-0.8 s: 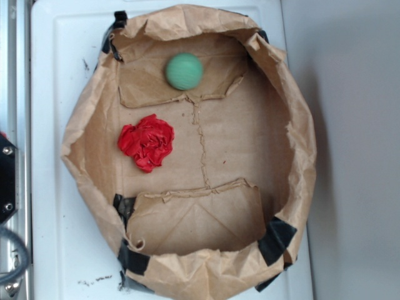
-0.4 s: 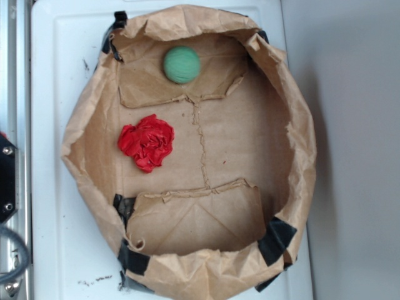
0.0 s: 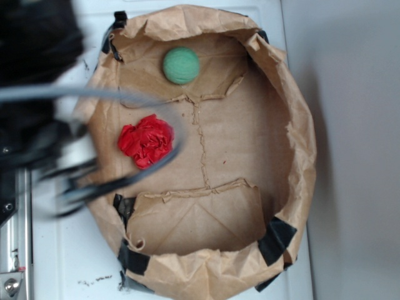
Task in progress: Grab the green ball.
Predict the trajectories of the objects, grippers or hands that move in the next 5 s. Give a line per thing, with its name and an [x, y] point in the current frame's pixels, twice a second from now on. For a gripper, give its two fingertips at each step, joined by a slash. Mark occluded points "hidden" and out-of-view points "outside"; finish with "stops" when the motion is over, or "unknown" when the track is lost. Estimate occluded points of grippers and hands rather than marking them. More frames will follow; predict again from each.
black robot gripper: [47, 166]/[28, 116] [100, 145]/[85, 92] [152, 125]/[141, 69] [205, 104]/[198, 45] [227, 102]/[225, 44] [241, 105]/[245, 48] [266, 119]/[275, 62] [245, 108]/[252, 52] [223, 106]/[222, 48] [209, 101]/[205, 43] [200, 91]/[198, 37]

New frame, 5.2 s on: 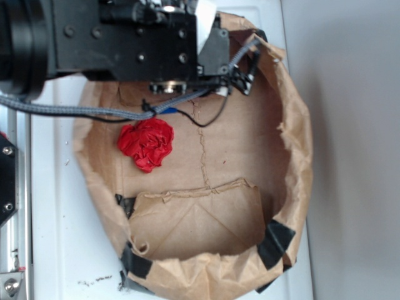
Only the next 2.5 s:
black robot gripper: [197, 88]/[195, 34] [194, 87]/[203, 37] [197, 90]/[211, 43] [196, 92]/[205, 55] [196, 96]/[193, 72] [195, 100]/[184, 85]

